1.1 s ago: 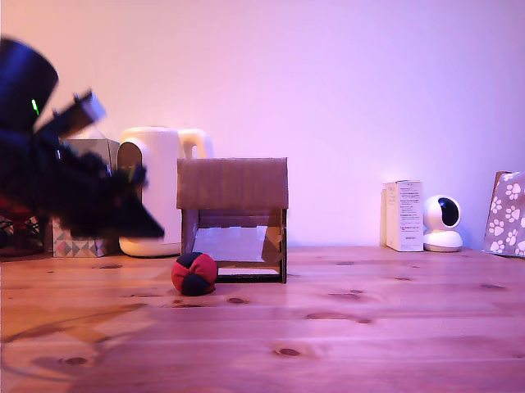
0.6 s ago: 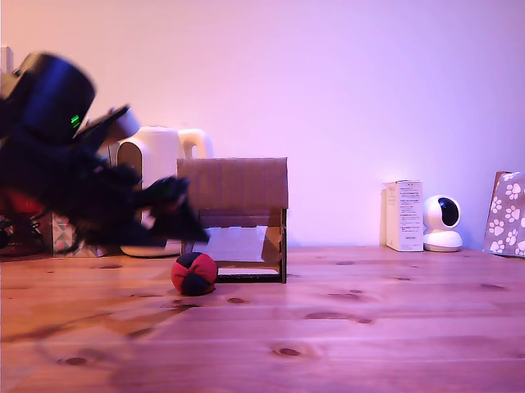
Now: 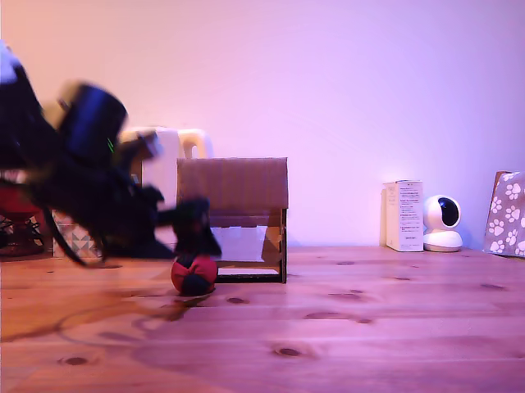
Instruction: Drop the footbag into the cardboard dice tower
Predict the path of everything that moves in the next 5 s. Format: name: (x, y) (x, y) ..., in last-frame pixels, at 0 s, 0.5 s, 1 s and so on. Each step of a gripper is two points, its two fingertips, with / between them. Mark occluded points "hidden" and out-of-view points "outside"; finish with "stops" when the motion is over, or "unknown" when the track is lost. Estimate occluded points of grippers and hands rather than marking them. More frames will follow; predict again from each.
red and black footbag: (194, 273) (194, 269) (194, 217) (193, 164) (199, 126) (222, 119) (230, 142) (226, 195) (221, 248) (218, 274) (218, 274)
gripper: (176, 258)/(221, 253) (189, 273)/(220, 271) (192, 276)/(201, 275) (182, 215)/(190, 212) (201, 103)/(209, 99) (225, 78)/(232, 75) (230, 137)/(236, 135) (215, 141)/(248, 134) (214, 110)/(221, 108) (211, 99)/(212, 99) (192, 152)/(192, 152)

